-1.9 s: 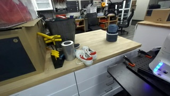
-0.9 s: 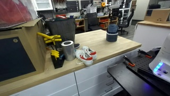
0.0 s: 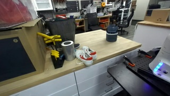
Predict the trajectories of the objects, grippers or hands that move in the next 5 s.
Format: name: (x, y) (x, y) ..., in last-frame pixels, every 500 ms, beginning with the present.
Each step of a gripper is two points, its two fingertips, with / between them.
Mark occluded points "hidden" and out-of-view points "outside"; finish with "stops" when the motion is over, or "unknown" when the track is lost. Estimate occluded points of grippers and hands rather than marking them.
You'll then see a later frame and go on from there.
dark blue container with pale rim: (112, 37) (110, 36) (109, 36) stops
dark blue flip-top lid: (112, 29) (109, 28) (108, 28) (108, 28) (108, 28) (109, 28) (109, 28) (109, 28) (106, 27) (105, 26) (103, 25)
gripper: (116, 26)/(112, 26) (114, 26)/(113, 26) (112, 26)/(112, 26) (112, 27)/(111, 27) (115, 27)/(110, 28) (117, 28)/(110, 28) (116, 29)/(112, 29) (115, 29)/(113, 29) (111, 28)/(109, 28) (108, 27)/(106, 27) (108, 26)/(107, 26)

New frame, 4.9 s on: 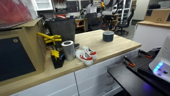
dark blue flip-top lid: (103, 25) (103, 24) (102, 23) (102, 23) (102, 23) (103, 22) (106, 22) (108, 22) (109, 24) (109, 25) (109, 28)
gripper: (108, 26)/(107, 26) (108, 24)/(106, 24) (107, 24)/(106, 24) (107, 24)/(106, 24) (107, 24)/(106, 24) (108, 25)/(106, 25) (111, 24)/(110, 24) (112, 26)/(111, 26) (112, 28)/(110, 27) (111, 29)/(110, 29) (110, 31)/(109, 31)

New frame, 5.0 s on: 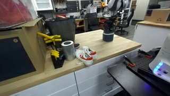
gripper: (110, 31)/(109, 31) (110, 32)/(109, 31) (109, 32)/(109, 31) (109, 32)/(109, 31) (109, 32)/(109, 32) (110, 32)/(109, 32) (110, 32)/(109, 32) (110, 33)/(109, 32) (112, 34)/(110, 33) (114, 34)/(109, 33) (112, 31)/(107, 29)

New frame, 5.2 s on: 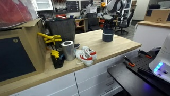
gripper: (112, 30)/(106, 28) (111, 28)/(105, 25) (110, 26)/(104, 24) (110, 23)/(105, 21) (110, 24)/(106, 21) (106, 23)/(100, 20) (110, 21)/(102, 19) (113, 20)/(105, 20) (112, 20)/(106, 21) (112, 20)/(105, 21) (112, 23)/(106, 23)

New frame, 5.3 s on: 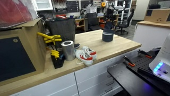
gripper: (112, 24)/(106, 25) (112, 26)/(107, 27) (111, 28)/(105, 28) (107, 30)/(104, 30) (105, 30)/(105, 30) (106, 30)/(105, 30) (107, 29)/(106, 30) (107, 30)/(106, 30) (109, 31)/(107, 31) (108, 31)/(107, 31) (107, 30)/(106, 30)

